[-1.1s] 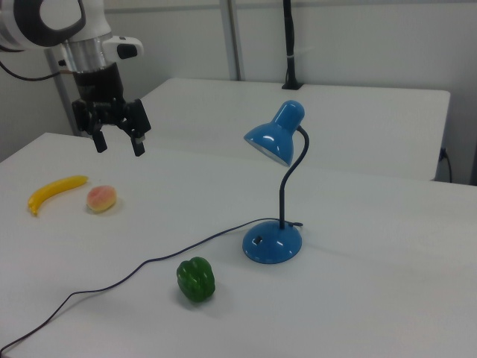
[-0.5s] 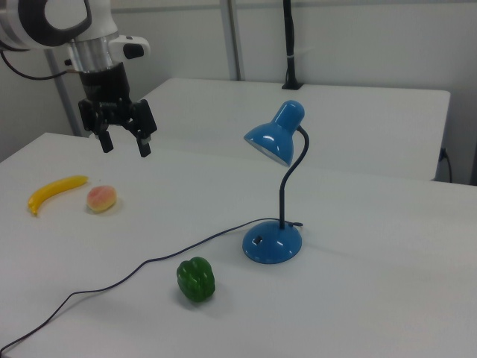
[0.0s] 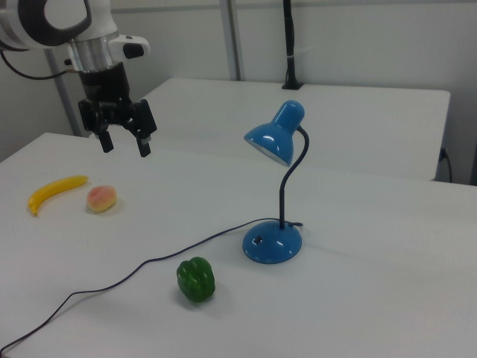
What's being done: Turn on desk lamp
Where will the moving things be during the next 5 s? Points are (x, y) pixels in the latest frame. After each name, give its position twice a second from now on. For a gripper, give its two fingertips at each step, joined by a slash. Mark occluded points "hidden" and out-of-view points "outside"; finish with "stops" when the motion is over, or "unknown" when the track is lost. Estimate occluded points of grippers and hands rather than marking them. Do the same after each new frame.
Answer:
gripper: (151, 156)/(118, 154) (140, 161)/(132, 160) (136, 161)/(135, 161) (152, 174)/(152, 174) (181, 207)/(181, 207) (212, 231)/(212, 230) (245, 238)/(245, 238) (257, 234)/(257, 234) (263, 233)/(263, 233) (266, 236)/(265, 236) (267, 235)/(267, 235)

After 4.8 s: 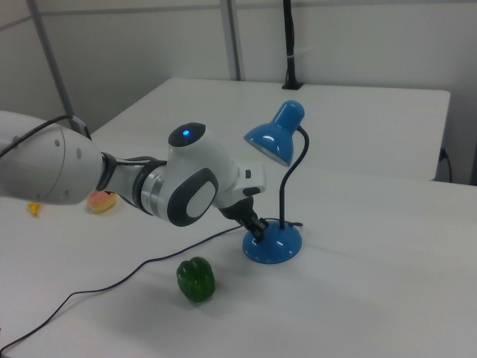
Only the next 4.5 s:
gripper: (266, 236)/(266, 236) (267, 235)/(267, 235) (268, 235)/(268, 235) (271, 235)/(271, 235) (267, 232)/(267, 232) (211, 221)/(210, 221) (156, 192)/(155, 191) (142, 166)/(134, 165) (154, 162)/(121, 160) unknown

